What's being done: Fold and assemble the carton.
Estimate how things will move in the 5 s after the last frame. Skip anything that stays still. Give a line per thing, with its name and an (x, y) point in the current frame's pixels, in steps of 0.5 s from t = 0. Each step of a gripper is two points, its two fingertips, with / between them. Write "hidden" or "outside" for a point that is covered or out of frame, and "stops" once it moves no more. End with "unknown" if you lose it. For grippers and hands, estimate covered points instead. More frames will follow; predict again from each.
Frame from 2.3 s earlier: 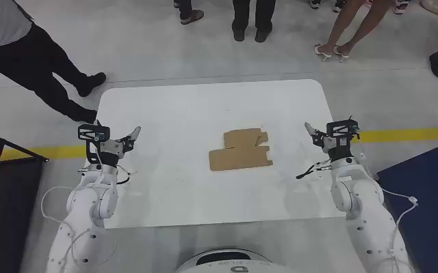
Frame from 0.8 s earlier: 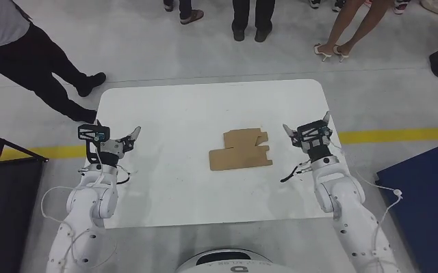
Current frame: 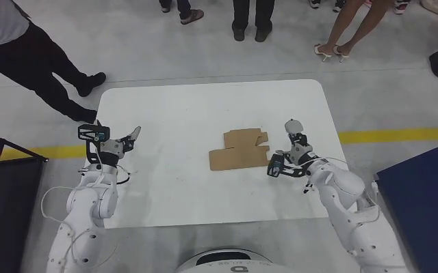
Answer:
brown cardboard carton: (242, 150) (242, 150) (239, 151) (231, 154) (231, 154) (229, 154) (226, 153) (225, 147) (232, 138) (238, 126) (244, 113)
robot's right gripper: (276, 152)/(289, 121) (269, 146)/(267, 117) (267, 145)/(263, 119) (257, 158)/(252, 137) (255, 155)/(254, 137) (250, 154)/(245, 138) (241, 154)/(235, 141) (237, 141)/(237, 141) (245, 137)/(245, 136) (252, 120)/(252, 120) (263, 123)/(263, 123)

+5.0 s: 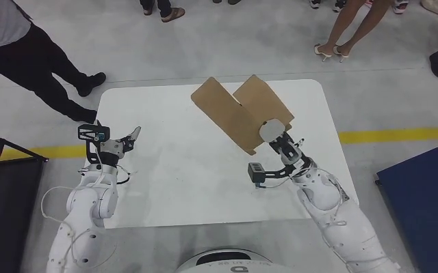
brown cardboard carton: (244, 113) (242, 106) (268, 95) (279, 92) (263, 99) (243, 104) (232, 105) (223, 107) (213, 111) (206, 114) (186, 107)
robot's left gripper: (96, 122)/(141, 128) (96, 122)/(141, 128) (96, 122)/(141, 128) (96, 122)/(141, 128) (96, 122)/(141, 128) (97, 124)/(142, 129) (168, 130)/(185, 141) (177, 131)/(171, 134) (192, 129)/(182, 131) (196, 128)/(195, 128) (176, 121)/(176, 121)
robot's right gripper: (263, 123)/(263, 123) (255, 115)/(255, 114) (272, 110)/(272, 110) (272, 116)/(272, 115) (260, 119)/(260, 119) (252, 123)/(252, 122) (224, 125)/(224, 125) (225, 125)/(225, 124) (214, 128)/(214, 128) (208, 130)/(208, 130) (237, 130)/(236, 118)

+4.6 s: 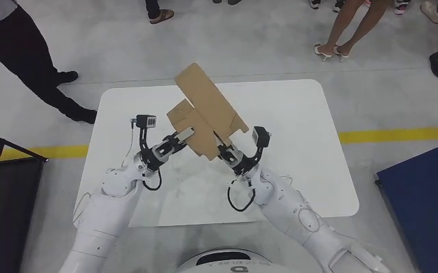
brown cardboard carton: (205, 114) (181, 105) (190, 113) (194, 121) (197, 123) (199, 133) (200, 142) (200, 157) (200, 161) (198, 153) (192, 138)
robot's left gripper: (195, 128)/(195, 128) (172, 121)/(172, 121) (181, 129)/(181, 129) (182, 137)/(182, 137) (188, 136)/(187, 136) (169, 132)/(160, 137) (154, 126)/(137, 133) (172, 136)/(152, 137) (184, 141)/(176, 141) (179, 138)/(179, 138) (163, 122)/(163, 122)
robot's right gripper: (208, 130)/(208, 130) (247, 130)/(246, 115) (246, 139)/(243, 118) (232, 141)/(224, 125) (220, 132)/(219, 131) (224, 135)/(224, 135) (224, 135)/(224, 135) (223, 148)/(223, 148) (221, 153)/(221, 153) (223, 148)/(223, 148) (243, 146)/(226, 146)

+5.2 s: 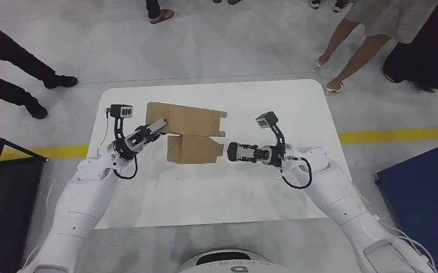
brown cardboard carton: (189, 132) (192, 123) (199, 123) (204, 118) (201, 123) (205, 124) (205, 125) (203, 125) (209, 127) (217, 129) (224, 131)
robot's left gripper: (168, 119)/(167, 119) (174, 112)/(174, 112) (181, 120)/(181, 120) (177, 122)/(177, 122) (183, 129)/(184, 129) (190, 130)/(190, 130) (192, 131)/(192, 131) (196, 135)/(196, 135) (197, 140)/(198, 140) (180, 123)/(184, 142) (160, 119)/(160, 138)
robot's right gripper: (240, 152)/(226, 150) (221, 170)/(206, 164) (212, 157)/(202, 150) (220, 148)/(212, 141) (223, 141)/(216, 134) (207, 150)/(228, 127) (210, 140)/(232, 124) (217, 132)/(229, 124) (231, 119)/(231, 119) (230, 120)/(230, 120) (233, 121)/(234, 121)

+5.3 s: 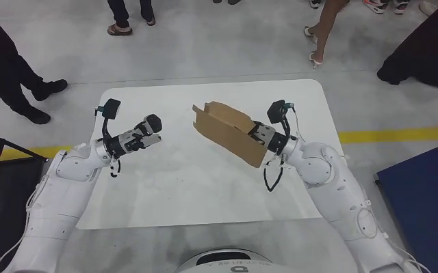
brown cardboard carton: (229, 132) (241, 119) (246, 119) (240, 136) (232, 140) stops
robot's left gripper: (160, 119)/(160, 138) (160, 119)/(160, 138) (160, 119)/(160, 138) (167, 117)/(161, 140) (178, 109)/(180, 133) (194, 112)/(207, 134) (198, 115)/(212, 137) (186, 106)/(201, 127) (198, 114)/(213, 138) (186, 109)/(203, 131) (174, 101)/(190, 119)
robot's right gripper: (233, 122)/(233, 122) (234, 123)/(234, 122) (231, 129)/(231, 129) (230, 137)/(230, 137) (228, 134)/(228, 134) (229, 135)/(229, 134) (229, 132)/(229, 132) (228, 135)/(228, 135) (227, 135)/(228, 135) (230, 133)/(230, 133) (230, 132)/(230, 132)

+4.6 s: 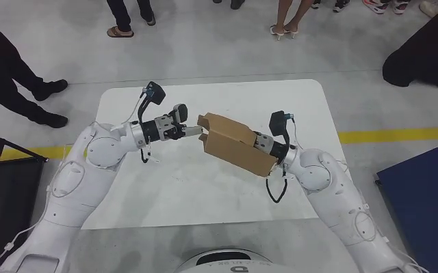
brown cardboard carton: (234, 142) (232, 142) (234, 143) (232, 140) (235, 136) (236, 135) (233, 134) (234, 136) (233, 134) (237, 134) (237, 132)
robot's left gripper: (186, 110)/(203, 131) (174, 99)/(189, 118) (191, 100)/(210, 119) (195, 103)/(213, 120) (200, 103)/(219, 122) (166, 113)/(181, 125) (193, 122)/(203, 132) (204, 119)/(214, 130) (195, 115)/(208, 127) (182, 109)/(175, 113) (189, 113)/(165, 98)
robot's right gripper: (230, 133)/(230, 133) (229, 133)/(230, 132) (231, 132)/(231, 132) (230, 127)/(231, 127) (231, 126)/(232, 125) (233, 125)/(234, 125) (231, 123)/(231, 123) (231, 125)/(231, 125) (231, 124)/(231, 124) (234, 123)/(234, 123) (235, 122)/(235, 122)

